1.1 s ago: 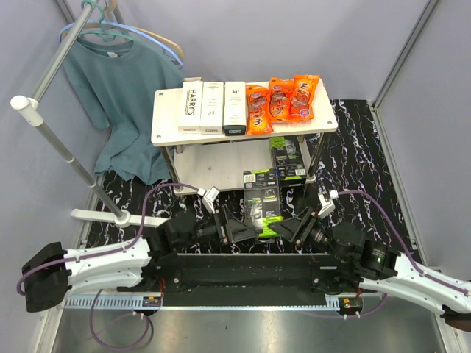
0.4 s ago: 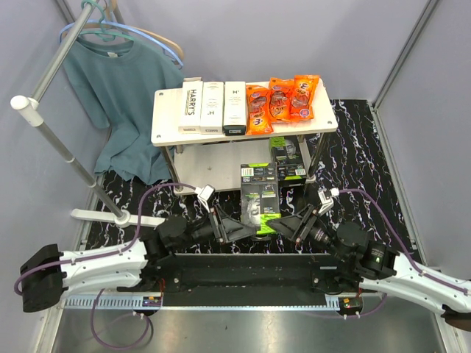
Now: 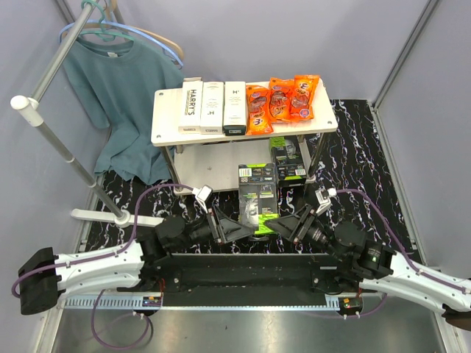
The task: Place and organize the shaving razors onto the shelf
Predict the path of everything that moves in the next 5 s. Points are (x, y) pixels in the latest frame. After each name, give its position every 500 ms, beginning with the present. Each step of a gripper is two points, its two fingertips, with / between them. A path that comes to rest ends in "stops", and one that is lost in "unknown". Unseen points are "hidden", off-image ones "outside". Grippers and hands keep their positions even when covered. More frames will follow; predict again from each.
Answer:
black and green razor box: (258, 200) (256, 205) (255, 204) (254, 179) (260, 167) (260, 162) (263, 161) (260, 161) stops
robot's left gripper: (251, 231)/(253, 229) (245, 236)/(250, 235) (244, 233)/(251, 232) (247, 206)/(255, 202) (253, 191)/(261, 187) (251, 185)/(259, 180) (256, 185)/(263, 179) (249, 183)/(265, 176) (241, 188)/(261, 185) (232, 193)/(252, 196) (209, 202)/(229, 209)
robot's right gripper: (266, 222)/(269, 224) (279, 215)/(284, 220) (282, 217)/(288, 222) (289, 217)/(294, 223) (295, 218)/(300, 224) stops

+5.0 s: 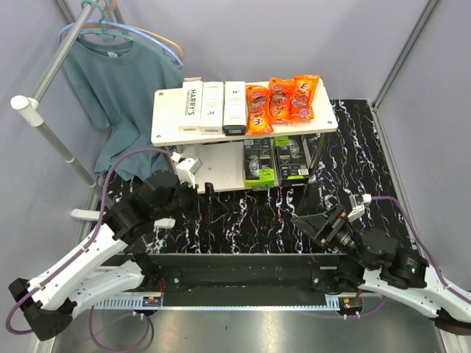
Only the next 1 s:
robot's left gripper: (207, 202)/(228, 210) (178, 210)/(205, 214) (173, 212)/(200, 215)
robot's right gripper: (292, 219)/(299, 226) (294, 220)/(316, 234) (304, 211)/(325, 227)

